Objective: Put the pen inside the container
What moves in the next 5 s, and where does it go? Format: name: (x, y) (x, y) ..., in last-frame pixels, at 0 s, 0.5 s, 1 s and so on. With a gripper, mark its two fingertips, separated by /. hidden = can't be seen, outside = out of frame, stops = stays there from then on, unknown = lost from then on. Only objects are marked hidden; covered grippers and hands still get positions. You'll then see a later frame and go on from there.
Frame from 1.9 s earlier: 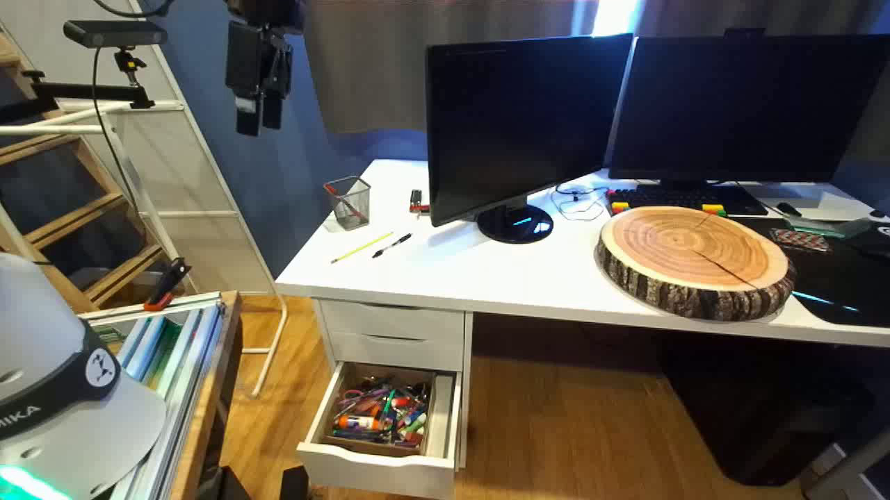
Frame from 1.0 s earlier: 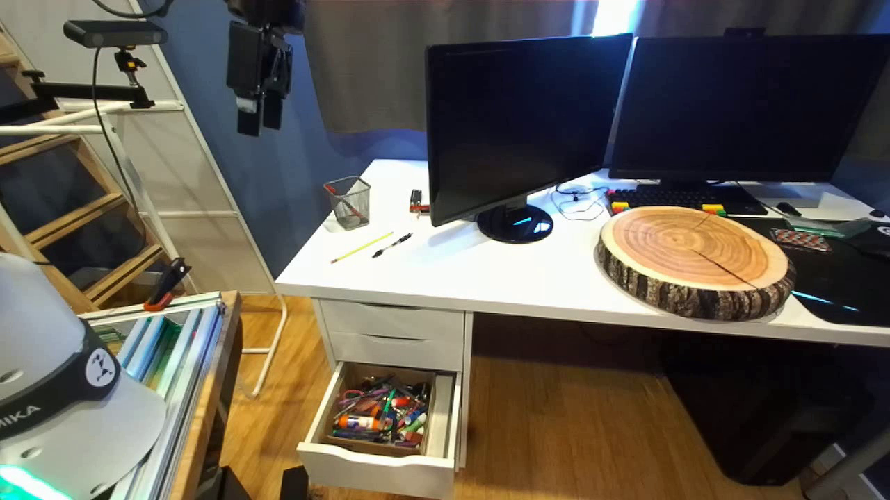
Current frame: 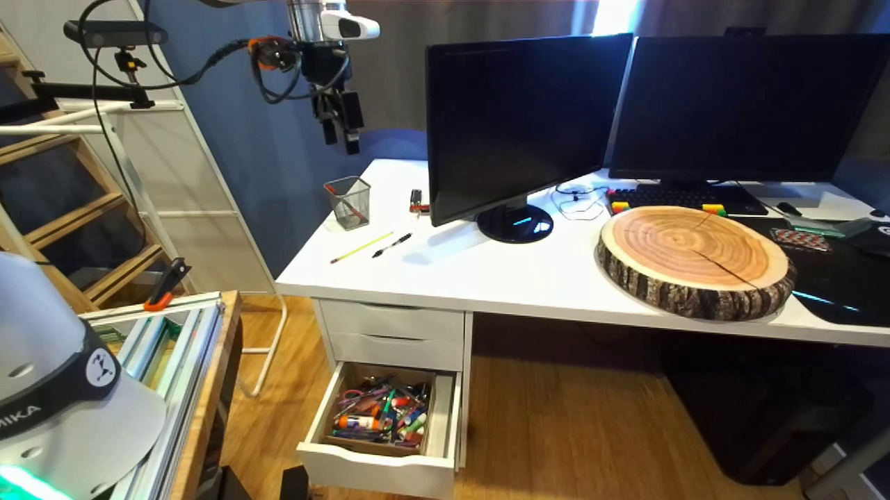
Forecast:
gripper: (352, 153)/(332, 144) (357, 157)/(335, 147) (392, 180)/(366, 170) (394, 186)/(365, 176) (397, 191)/(368, 181) (399, 203)/(372, 194) (403, 211)/(378, 201) (399, 221)/(372, 211) (394, 234)/(367, 223) (409, 228)/(382, 219) (418, 233)/(395, 226)

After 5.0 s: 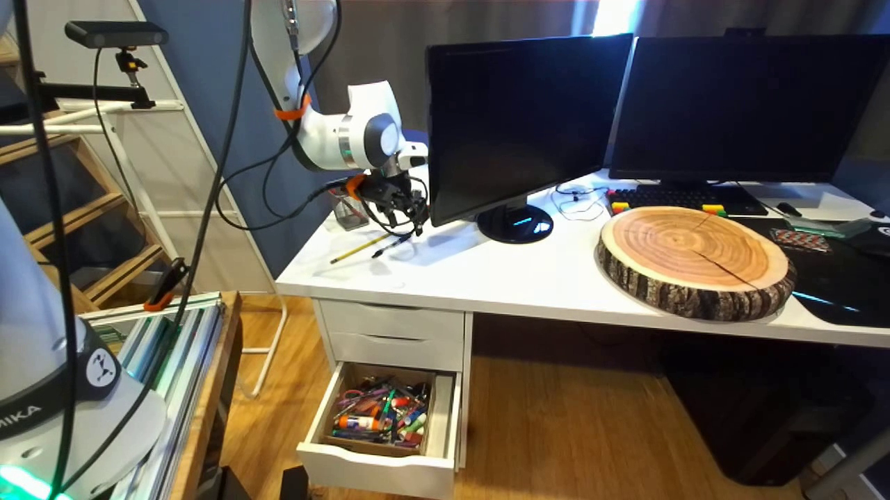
black pen: (392, 246) (395, 246) (388, 224) (375, 191) (362, 159) (353, 143) (347, 165) (346, 182) (345, 192) (345, 198) (347, 202)
gripper: (418, 233)/(395, 226) (414, 237)/(404, 234) (411, 234)/(408, 233) (400, 193)/(396, 192) (370, 152)/(366, 151) (356, 126)/(351, 125) (344, 136)/(340, 136) (343, 135)/(338, 135) (350, 137)/(346, 137) (356, 139)/(338, 138) (368, 135)/(332, 133)

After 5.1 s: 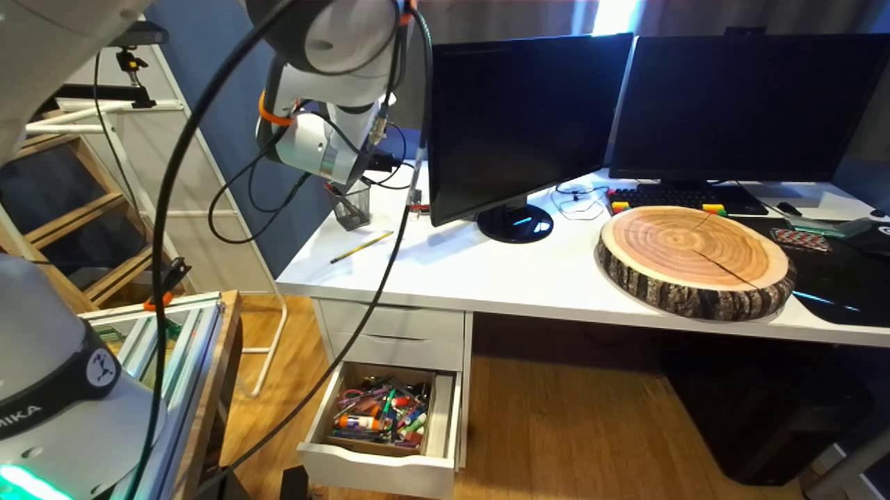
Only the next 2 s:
gripper: (371, 135)/(335, 131) (368, 133)/(332, 124) (352, 137)/(315, 124) (344, 137)/(306, 127) (348, 126)/(309, 119)

